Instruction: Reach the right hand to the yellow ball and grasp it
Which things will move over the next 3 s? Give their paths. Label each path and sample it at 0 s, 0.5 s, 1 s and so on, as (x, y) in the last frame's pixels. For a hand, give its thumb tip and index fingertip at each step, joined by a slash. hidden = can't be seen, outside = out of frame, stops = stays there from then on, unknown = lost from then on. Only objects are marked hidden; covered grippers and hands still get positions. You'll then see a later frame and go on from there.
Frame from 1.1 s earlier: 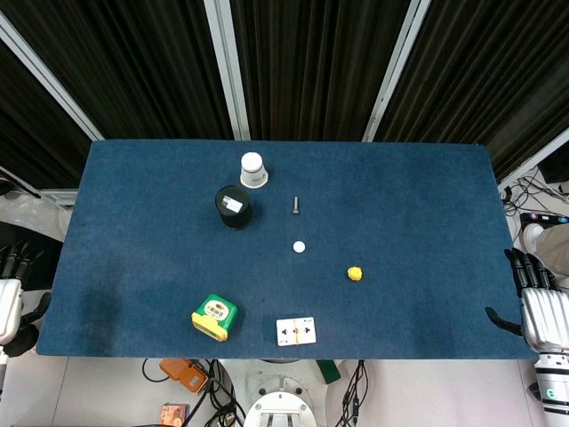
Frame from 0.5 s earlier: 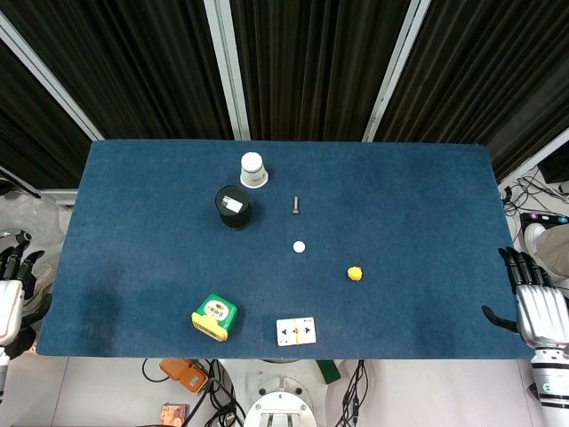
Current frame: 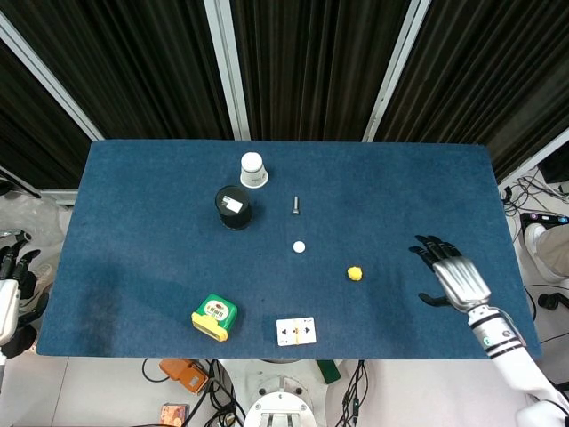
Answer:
yellow ball: (355, 273) (355, 273) (355, 273) (355, 273) (355, 272) (358, 265) (369, 251)
right robot hand: (420, 295)/(410, 249) (380, 286)/(367, 251) (365, 285)/(353, 257) (362, 285)/(353, 262) (360, 283)/(354, 264) (361, 274)/(358, 258) (371, 261)/(369, 242)

